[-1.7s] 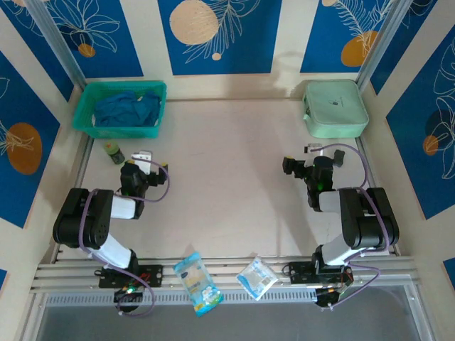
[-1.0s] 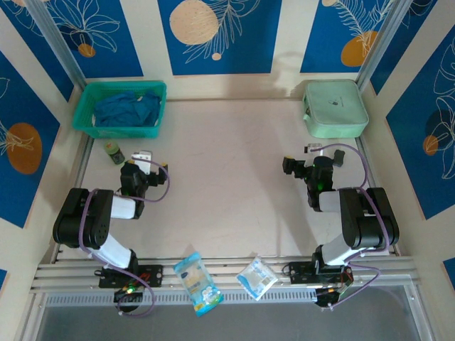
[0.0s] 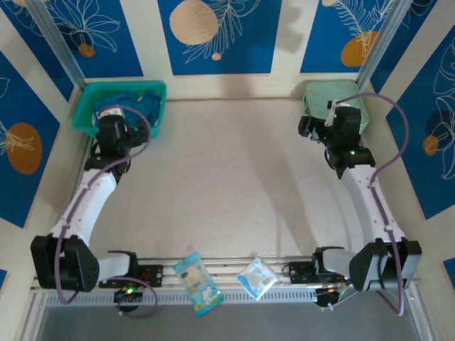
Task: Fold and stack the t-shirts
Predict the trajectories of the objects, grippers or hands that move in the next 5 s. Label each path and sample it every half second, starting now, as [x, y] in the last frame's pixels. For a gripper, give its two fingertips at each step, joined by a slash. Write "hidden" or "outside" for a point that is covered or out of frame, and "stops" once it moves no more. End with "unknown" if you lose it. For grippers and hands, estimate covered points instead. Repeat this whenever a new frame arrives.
blue t-shirt: [127, 110] [127, 110] [127, 110] [137, 110] [150, 111] [170, 119] [200, 142] [226, 168] [237, 179] stops
robot's left gripper: [113, 133]/[140, 124] [125, 118]/[142, 112] [136, 118]/[148, 114] [140, 106]/[141, 106] [147, 74]/[148, 74] [206, 94]/[207, 94] [275, 164]/[275, 164] [260, 153]/[282, 170] [196, 152]/[218, 154] [172, 148]/[191, 144] [175, 148]/[193, 145]
robot's right gripper: [307, 121]/[332, 126] [295, 142]/[317, 147] [290, 148]/[310, 152] [287, 149]/[306, 153] [286, 150]/[305, 154] [286, 149]/[305, 154] [301, 151]/[320, 158] [311, 160]/[330, 168] [259, 183]/[275, 188] [217, 178]/[226, 176] [217, 180]/[223, 178]

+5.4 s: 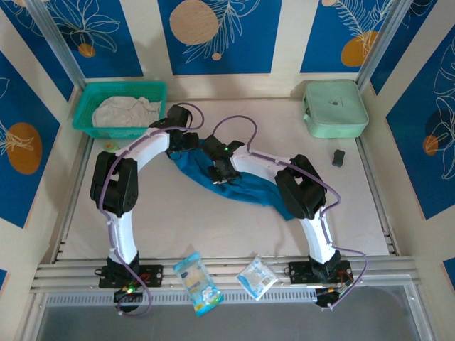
blue t-shirt: [237, 179] [237, 179] [236, 179] [235, 184] [233, 195] [231, 203] [230, 203] [229, 203] stops
robot's left gripper: [177, 148]/[194, 145] [177, 148]/[194, 145] [176, 149]/[193, 146] [169, 135]/[188, 132] [166, 148]/[187, 144] [182, 165]/[200, 162] [194, 166]/[195, 166] [189, 159]/[189, 159] [182, 173]/[183, 172] [180, 184]/[197, 182] [163, 178]/[182, 173]
robot's right gripper: [220, 180]/[226, 178] [220, 181]/[224, 180] [224, 174]/[224, 174] [217, 206]/[217, 206] [214, 232]/[214, 231] [223, 210]/[230, 207] [239, 188]/[248, 189] [235, 182]/[248, 185] [238, 180]/[253, 181] [252, 182]/[267, 183] [245, 183]/[259, 183]

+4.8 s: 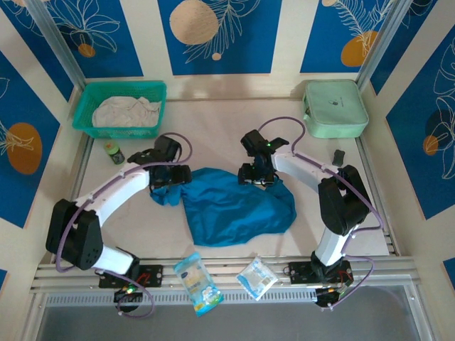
blue t-shirt: [227, 205] [227, 205] [227, 205] [227, 205] [227, 205] [227, 205] [224, 199] [227, 205] [226, 208] [220, 209] [217, 209]
robot's left gripper: [167, 182]/[185, 178] [168, 174]/[184, 169] [174, 164]/[183, 161] [160, 162]/[175, 158] [167, 174]/[176, 170] [172, 173]/[176, 171] [176, 143]/[177, 143] [173, 155]/[174, 155] [155, 194]/[156, 193] [153, 222]/[153, 222] [155, 227]/[156, 227]
robot's right gripper: [245, 183]/[260, 183] [245, 183]/[259, 183] [244, 183]/[258, 184] [243, 182]/[257, 183] [243, 185]/[257, 185] [243, 187]/[257, 187] [242, 186]/[256, 186] [242, 190]/[255, 190] [232, 188]/[247, 187] [199, 189]/[214, 185] [187, 186]/[200, 182]

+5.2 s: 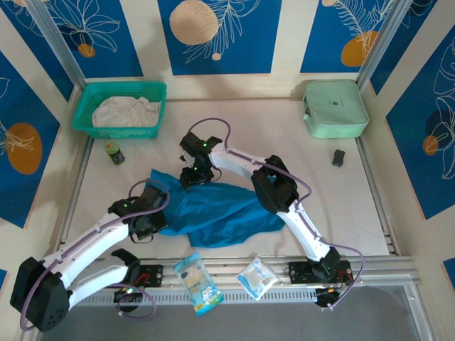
blue t-shirt: [216, 210] [220, 203] [227, 193] [225, 191] [225, 190] [232, 179] [238, 170] [240, 170] [242, 170] [243, 168] [245, 158]
robot's left gripper: [156, 226]/[157, 226] [158, 218]/[159, 218] [176, 161]/[176, 161] [171, 150]/[172, 150] [168, 148]/[169, 148] [157, 159]/[157, 159] [163, 154]/[164, 154] [171, 141]/[171, 141] [170, 143]/[171, 143] [170, 148]/[171, 148] [179, 141]/[180, 141]
robot's right gripper: [188, 187]/[197, 184] [200, 170]/[200, 170] [217, 145]/[231, 143] [238, 170]/[251, 168] [239, 172]/[245, 171] [262, 152]/[262, 152] [272, 124]/[283, 125] [237, 184]/[254, 182] [237, 205]/[251, 206] [268, 195]/[268, 195] [280, 146]/[280, 146]

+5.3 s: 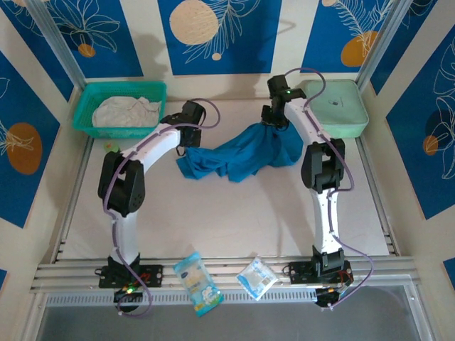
blue t-shirt: [245, 151] [245, 151] [245, 151] [245, 151] [245, 151] [250, 153] [257, 159] [256, 170] [255, 181] [254, 184] [253, 186]
robot's left gripper: [186, 140]/[187, 140] [186, 143]/[186, 143] [187, 146]/[187, 146] [187, 147]/[188, 147] [188, 147]/[188, 147] [188, 148]/[188, 148] [198, 149]/[198, 149] [202, 186]/[202, 186] [189, 211]/[211, 214] [173, 188]/[193, 186] [196, 193]/[200, 193]
robot's right gripper: [267, 124]/[274, 125] [264, 161]/[272, 162] [259, 176]/[264, 177] [255, 174]/[260, 176] [258, 175]/[258, 175] [281, 183]/[281, 183] [308, 199]/[308, 199] [315, 203]/[315, 203] [318, 203]/[318, 203] [327, 199]/[327, 199] [300, 168]/[317, 174]

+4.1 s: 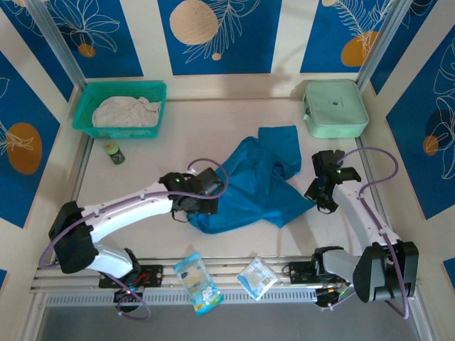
blue t-shirt: [255, 183] [254, 185] [253, 186] [252, 188] [249, 189] [246, 191] [245, 194] [245, 199] [245, 204] stops
robot's left gripper: [186, 203]/[209, 205] [180, 190]/[198, 189] [198, 193]/[199, 193] [189, 188]/[190, 188] [176, 182]/[177, 182] [168, 180]/[169, 180] [164, 194]/[164, 194] [156, 208]/[171, 205] [167, 179]/[187, 178] stops
robot's right gripper: [321, 202]/[321, 202] [323, 198]/[331, 202] [285, 156]/[303, 161] [246, 137]/[259, 137] [247, 142]/[249, 142] [255, 132]/[255, 132] [281, 186]/[281, 186] [275, 183]/[288, 186] [230, 168]/[248, 166] [217, 177]/[225, 176] [214, 172]/[221, 171]

